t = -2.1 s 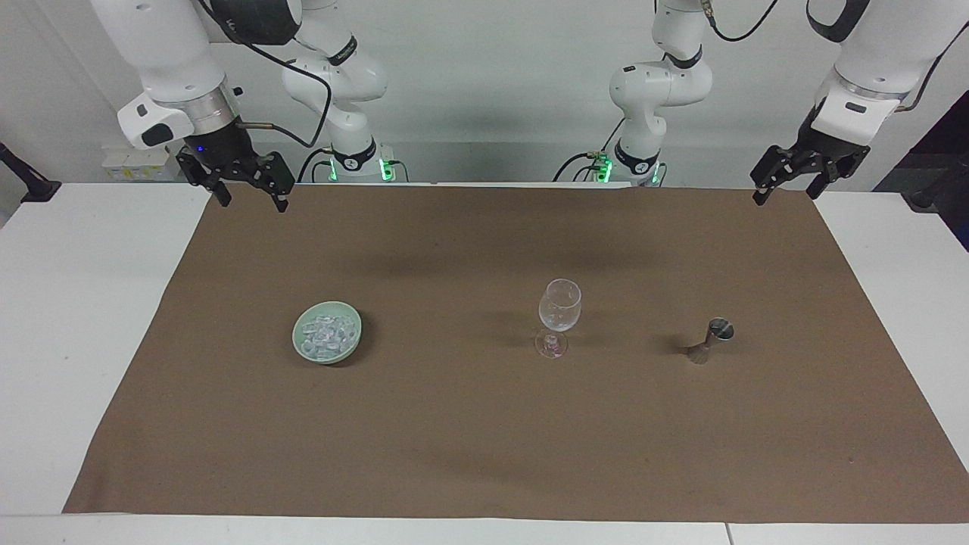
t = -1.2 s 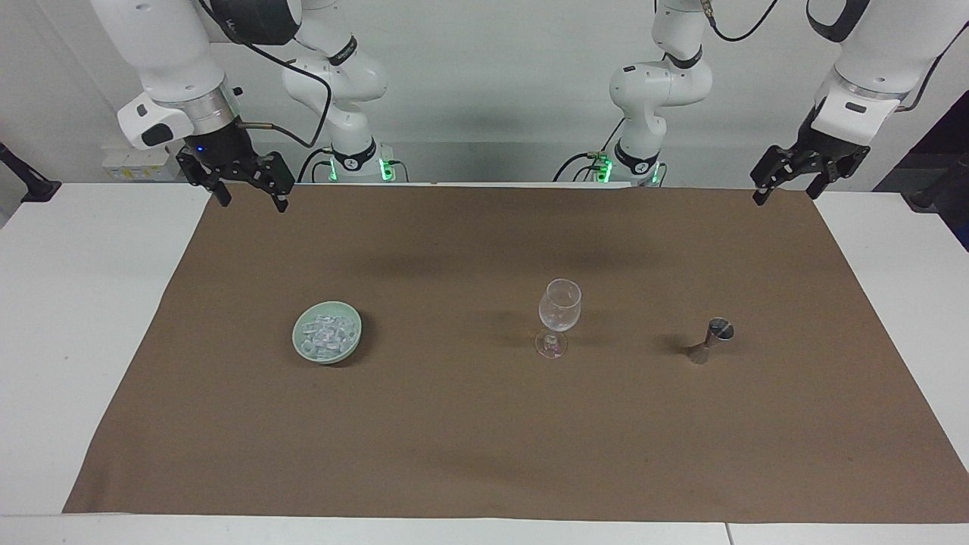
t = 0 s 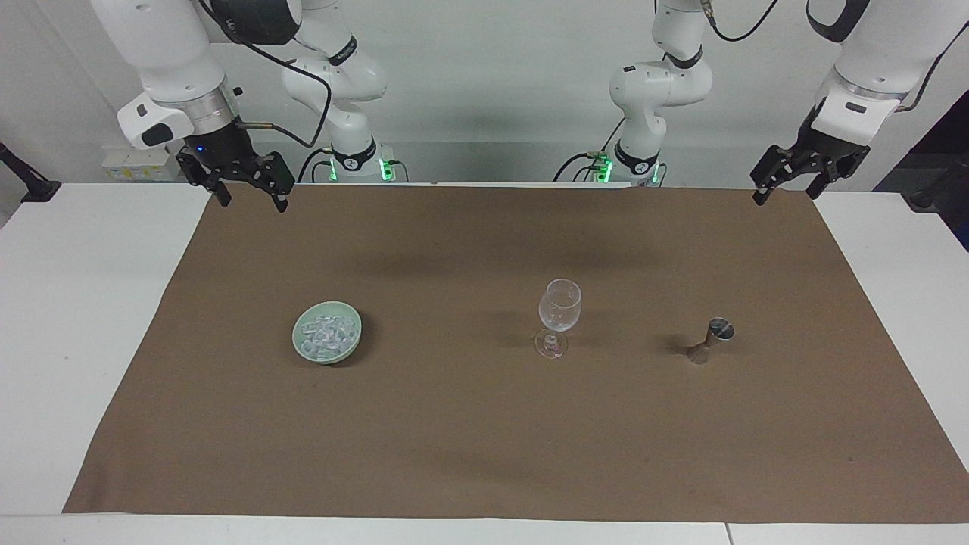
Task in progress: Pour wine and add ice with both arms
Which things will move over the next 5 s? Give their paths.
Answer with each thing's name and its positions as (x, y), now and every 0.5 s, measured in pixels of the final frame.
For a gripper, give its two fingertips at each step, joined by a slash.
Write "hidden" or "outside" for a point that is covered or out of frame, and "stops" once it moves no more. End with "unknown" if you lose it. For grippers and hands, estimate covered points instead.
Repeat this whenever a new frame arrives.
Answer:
robot's left gripper: (760, 201)/(809, 195) (760, 201)/(809, 195) (763, 190)/(813, 184) (772, 184)/(823, 178) (763, 195)/(813, 191) (741, 228)/(787, 228) (747, 225)/(797, 237) (768, 228)/(819, 247) (803, 236)/(854, 254) (797, 248)/(829, 278) (792, 252)/(821, 293)

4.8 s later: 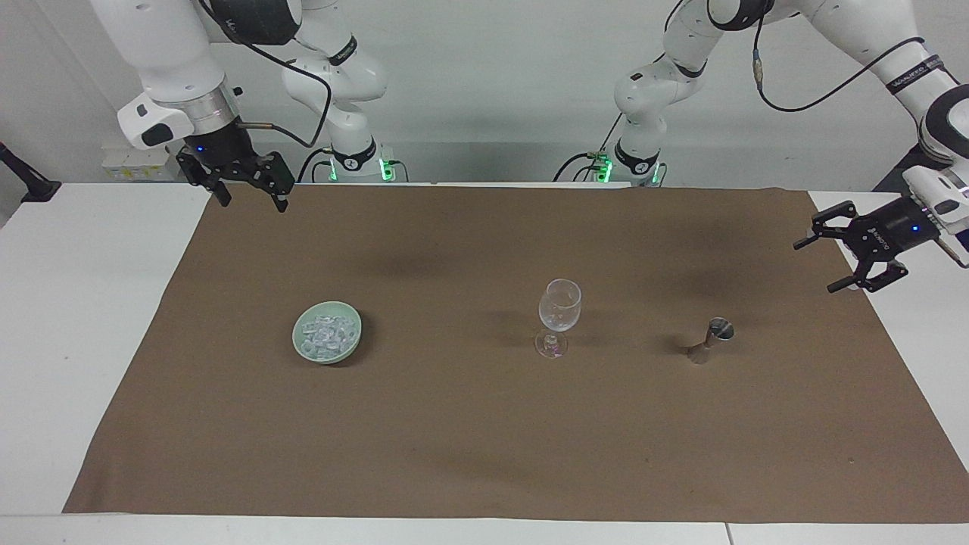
robot's left gripper: (796, 249)/(828, 288) (786, 264)/(810, 307) (767, 295)/(787, 337) (726, 312)/(739, 354) (712, 319)/(726, 356) (703, 327)/(715, 357) (699, 331)/(708, 355) (700, 335)/(707, 351) (703, 339)/(706, 348) (700, 339)/(704, 348) (688, 334)/(692, 344)

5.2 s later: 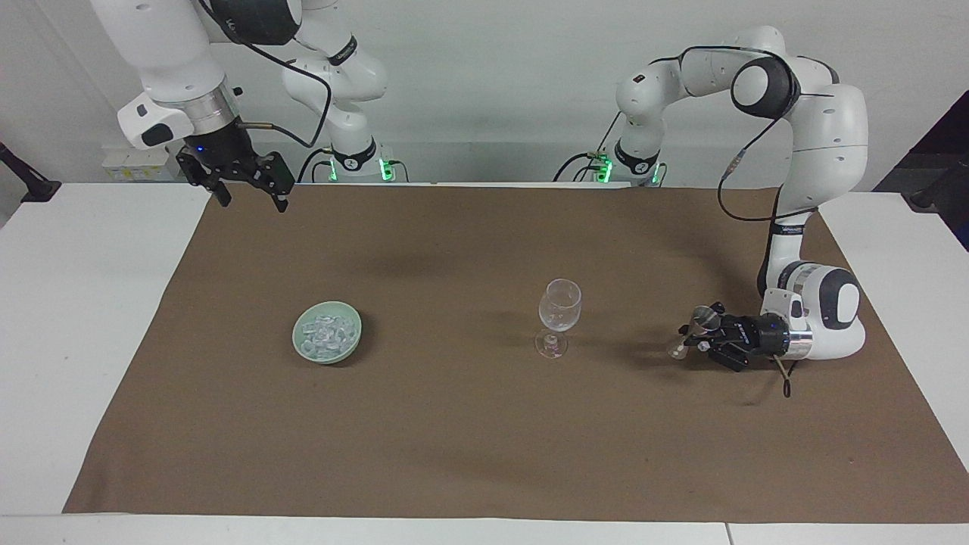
metal jigger: (693, 333) (653, 325) (645, 316) (627, 308) (619, 304) (612, 301) (609, 303) (606, 299) (607, 294) stops
robot's left gripper: (683, 332)/(686, 341) (641, 324)/(644, 333) (635, 316)/(638, 325) (618, 308)/(621, 318) (612, 306)/(615, 316) (603, 302)/(606, 311) (604, 307)/(607, 316) (598, 302)/(601, 311) (601, 297)/(604, 306) stops

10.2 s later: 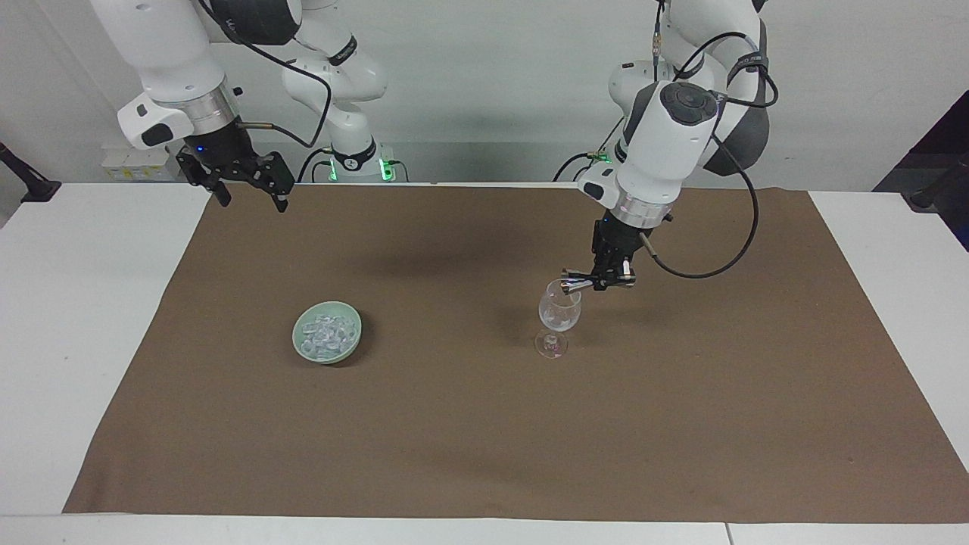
metal jigger: (592, 279) (609, 284) (644, 295) (687, 299) (728, 300) (754, 305) (766, 316) (774, 324) (774, 329) (768, 335) (765, 341)
robot's left gripper: (595, 280)/(599, 289) (611, 282)/(615, 291) (641, 290)/(646, 300) (688, 306)/(692, 316) (718, 301)/(722, 311) (744, 307)/(748, 316) (763, 317)/(768, 326) (770, 324)/(776, 333) (764, 330)/(770, 338) (759, 337)/(765, 346) (756, 342)/(762, 351)

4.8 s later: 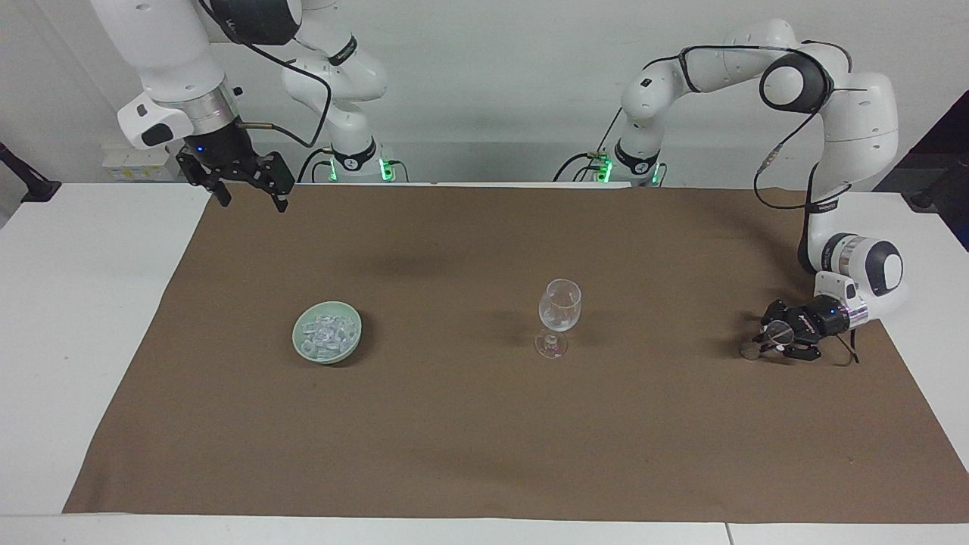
robot's left gripper: (757, 341)/(763, 350) (753, 343)/(759, 352) (748, 345)/(754, 354) (747, 340)/(761, 359) (752, 327)/(772, 355) (773, 308)/(797, 341) (806, 282)/(832, 318) (795, 285)/(832, 324) (764, 278)/(813, 307) (748, 282)/(796, 288) (758, 259)/(808, 261)
robot's right gripper: (229, 202)/(282, 208) (229, 202)/(282, 208) (229, 202)/(282, 208) (229, 202)/(282, 208) (229, 202)/(282, 208) (228, 202)/(281, 208) (223, 204)/(276, 209) (200, 210)/(254, 215) (211, 239)/(264, 244) (242, 286)/(291, 290) (278, 320)/(324, 322)

